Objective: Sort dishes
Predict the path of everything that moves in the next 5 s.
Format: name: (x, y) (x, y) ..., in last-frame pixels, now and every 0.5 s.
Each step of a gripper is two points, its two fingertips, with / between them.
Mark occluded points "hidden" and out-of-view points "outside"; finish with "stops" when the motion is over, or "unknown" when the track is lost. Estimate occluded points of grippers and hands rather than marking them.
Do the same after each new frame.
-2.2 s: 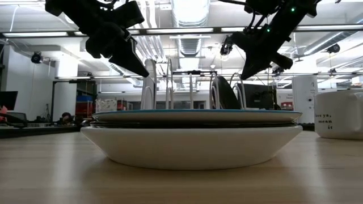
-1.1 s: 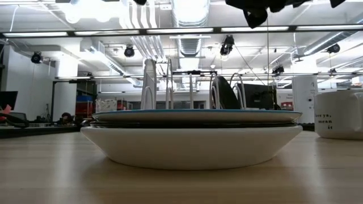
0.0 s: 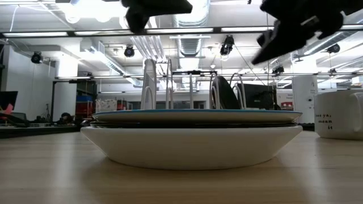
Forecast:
blue patterned plate: (197, 116) (197, 116) (197, 116) (198, 116) (201, 116) (204, 117) (201, 116) (202, 109) (202, 100) (202, 91) (194, 80)
robot's left gripper: (191, 6)/(191, 6) (154, 41)/(154, 41) (144, 103)/(144, 103) (140, 106)/(140, 106) (143, 131)/(143, 131) (149, 137)/(149, 137) (161, 132)/(161, 132) (169, 92)/(169, 92) (168, 27)/(168, 27) (155, 31)/(159, 25) (153, 48)/(163, 35)
robot's right gripper: (253, 62)/(253, 62) (268, 50)/(268, 51) (259, 88)/(259, 93) (248, 103)/(250, 112) (244, 114)/(248, 121) (236, 122)/(239, 129) (226, 120)/(226, 121) (220, 99)/(220, 99) (218, 82)/(218, 82) (215, 64)/(215, 64) (210, 44)/(210, 44)

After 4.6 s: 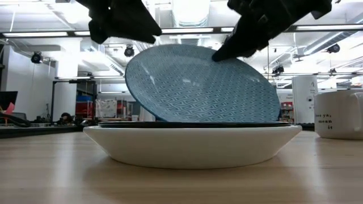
blue patterned plate: (202, 89) (192, 77) (188, 71) (183, 62) (189, 50) (202, 36) (216, 21) (226, 6) (221, 7) (217, 28) (212, 50)
robot's left gripper: (154, 38)/(159, 31) (154, 53)/(164, 41) (171, 45)/(175, 40) (171, 31)/(173, 30) (176, 23)/(177, 21) (187, 4)/(189, 2) outside outside (141, 9)/(148, 13) (139, 12)/(145, 17) (134, 21)/(139, 30)
robot's right gripper: (214, 61)/(214, 61) (208, 41)/(208, 41) (205, 35)/(205, 35) (209, 22)/(208, 23) (222, 27)/(218, 33) (218, 16)/(217, 17) (228, 2)/(227, 2) outside outside (219, 10)/(218, 10) (210, 34)/(210, 33)

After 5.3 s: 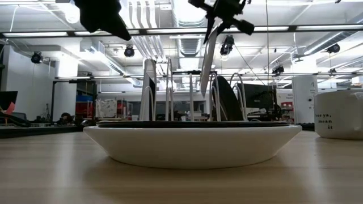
blue patterned plate: (210, 61) (205, 77) (202, 89) (202, 91) (204, 93) (202, 95) (200, 95) (197, 96) (200, 98) stops
robot's left gripper: (126, 28)/(131, 37) (119, 37)/(123, 48) (116, 40)/(121, 51) (115, 41)/(120, 52) (114, 44)/(118, 54) (108, 52)/(112, 63) (104, 55)/(108, 67) stops
robot's right gripper: (206, 45)/(206, 45) (199, 63)/(199, 62) (196, 75)/(195, 74) (197, 77)/(196, 77) (199, 81)/(198, 80) (198, 83)/(197, 83) (197, 83)/(195, 82) (197, 83)/(192, 81) (199, 83)/(189, 79) (200, 77)/(190, 73) (209, 49)/(201, 43)

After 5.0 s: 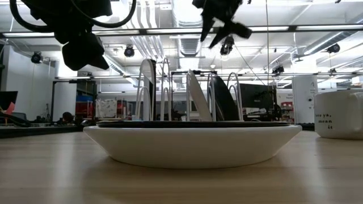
red flower plate: (193, 126) (193, 126) (193, 126) (193, 126) (193, 126) (195, 125) (196, 125) (195, 124) (194, 123) (192, 123) (202, 121)
robot's left gripper: (103, 55)/(108, 67) (115, 42)/(121, 50) (136, 47)/(134, 44) (137, 75)/(127, 72) (145, 115)/(136, 124) (153, 118)/(149, 128) (164, 124)/(164, 133) (167, 129)/(170, 138) (171, 126)/(175, 135) (174, 118)/(182, 126) (170, 125)/(178, 134)
robot's right gripper: (209, 49)/(201, 43) (225, 27)/(226, 29) (246, 52)/(246, 54) (247, 61)/(247, 67) (255, 84)/(258, 94) (246, 97)/(250, 107) (240, 117)/(244, 125) (230, 124)/(234, 132) (222, 125)/(225, 129) (221, 119)/(221, 120) (240, 109)/(241, 111)

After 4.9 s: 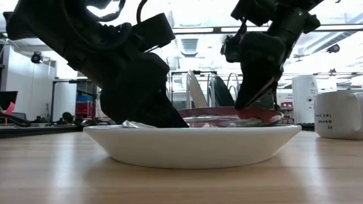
red flower plate: (202, 121) (205, 121) (208, 120) (208, 121) (204, 113) (216, 103) (217, 91) (221, 82) (219, 53) (221, 24) (217, 13)
large white dish: (192, 146) (194, 145) (196, 144) (199, 144) (199, 144) (200, 144) (200, 144) (208, 143) stops
robot's left gripper: (170, 125)/(179, 134) (173, 127)/(180, 137) (175, 127)/(183, 136) (177, 126)/(186, 134) (180, 122)/(189, 130) (188, 103)/(197, 110) (194, 70)/(201, 73) (192, 24)/(197, 18) outside outside outside
robot's right gripper: (237, 109)/(238, 111) (248, 102)/(250, 106) (250, 105)/(254, 113) (230, 120)/(235, 132) (225, 112)/(227, 116) (227, 87)/(227, 88) (228, 68)/(228, 68) (231, 59)/(231, 60) (234, 28)/(233, 28) outside outside

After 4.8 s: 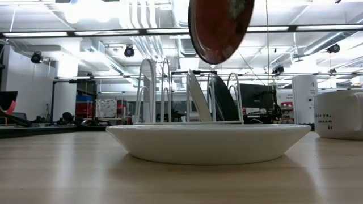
red flower plate: (222, 14) (209, 12) (198, 28) (188, 46) (183, 63) (181, 71) (179, 73) (178, 76) (178, 84) (177, 93) (176, 97)
robot's left gripper: outside outside (118, 7)/(124, 10) (110, 20)/(116, 23) stops
robot's right gripper: outside outside (199, 7)/(199, 6) (189, 27)/(189, 27) (183, 42)/(182, 42) (180, 52)/(180, 51) (179, 52)/(178, 52) (178, 56)/(177, 56) (177, 65)/(176, 64) (176, 73)/(176, 72) (175, 78)/(175, 78)

